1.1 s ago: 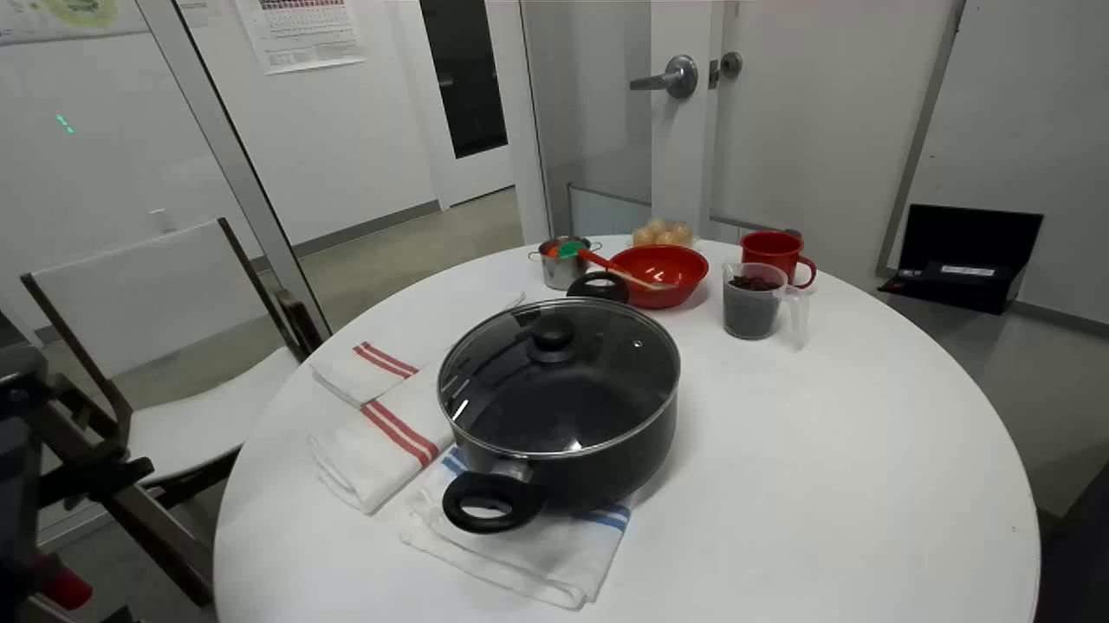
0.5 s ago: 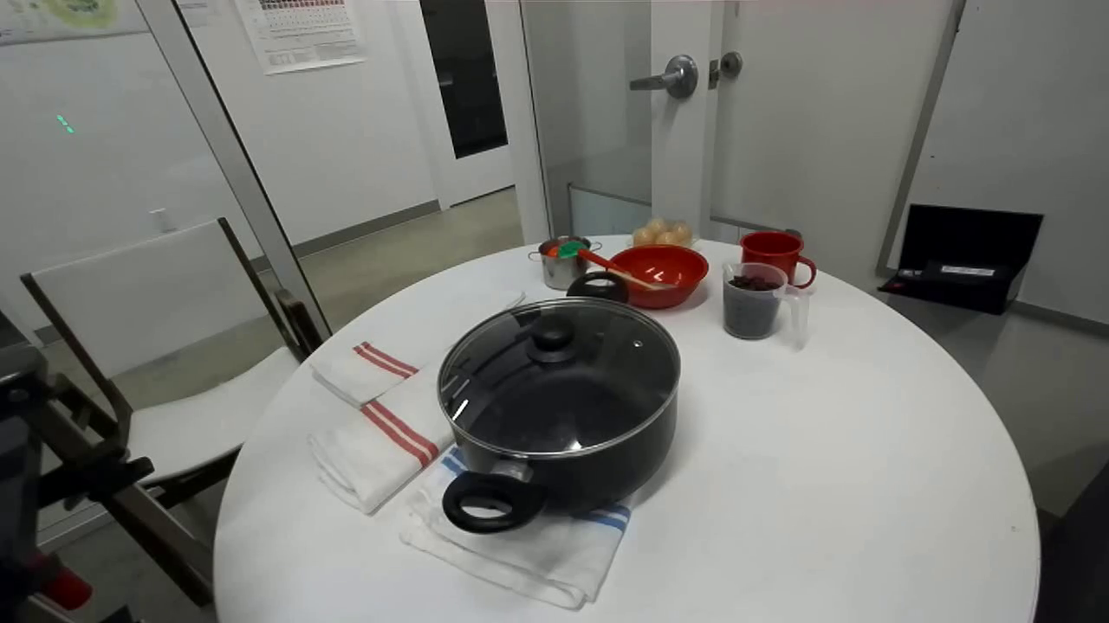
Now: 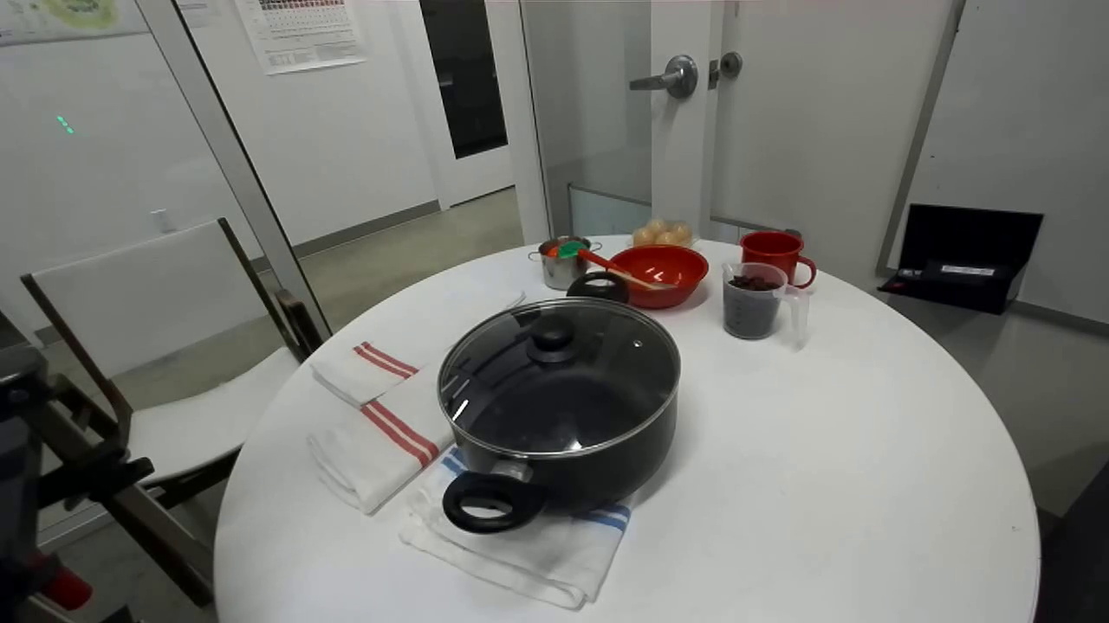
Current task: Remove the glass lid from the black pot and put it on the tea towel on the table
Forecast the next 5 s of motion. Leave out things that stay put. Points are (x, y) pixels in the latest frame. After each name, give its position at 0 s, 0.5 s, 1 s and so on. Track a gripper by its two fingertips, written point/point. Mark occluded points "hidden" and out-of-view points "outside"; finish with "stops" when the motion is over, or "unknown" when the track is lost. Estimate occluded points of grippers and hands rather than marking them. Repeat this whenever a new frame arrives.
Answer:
glass lid with black knob: (558, 376) (558, 376) (558, 376) (558, 376) (558, 376) (558, 376) (558, 376) (559, 376) (560, 376) (552, 357) (526, 313)
gripper: outside outside (444, 85)/(366, 89) (554, 224)/(475, 208) (564, 304)/(493, 280) (571, 332)/(503, 306) (588, 351)/(518, 324) (585, 353)/(526, 331) (571, 350)/(534, 337) (571, 341)/(534, 327) (539, 280)/(501, 269)

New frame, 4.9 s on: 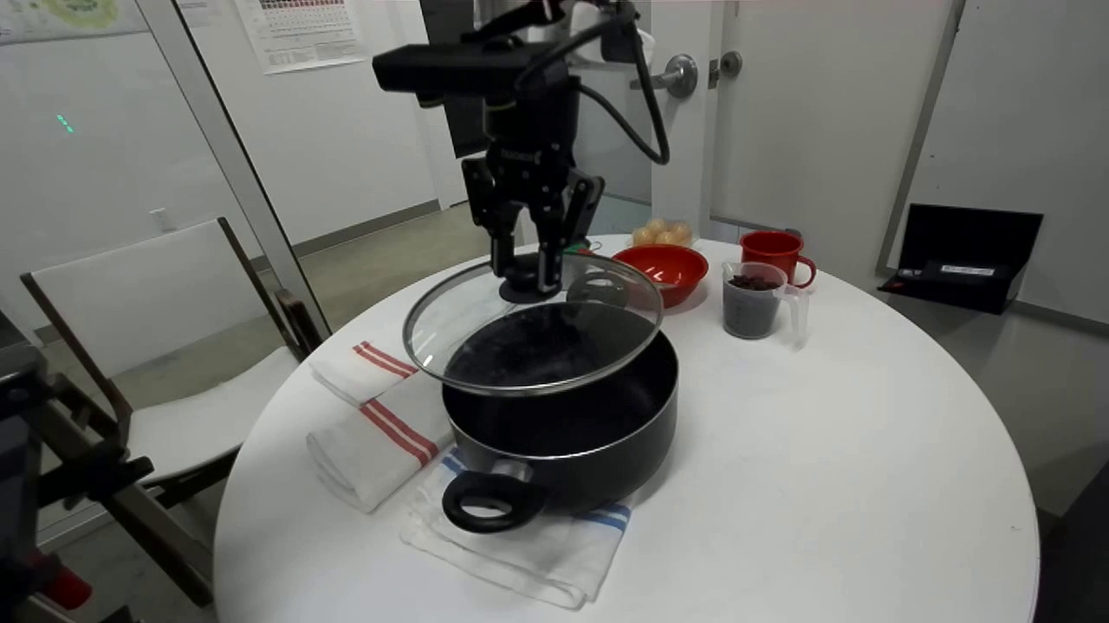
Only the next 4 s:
glass lid with black knob: (534, 324) (482, 273) (438, 253) (427, 266) (442, 284) (450, 300) (457, 314) (466, 331) (469, 337)
gripper: (546, 291)/(508, 279) (489, 224)/(451, 218) (448, 212)/(413, 209) (444, 240)/(411, 238) (456, 260)/(425, 259) (464, 288)/(434, 286) (469, 297)/(440, 295) (478, 309)/(449, 311) (484, 313)/(447, 317)

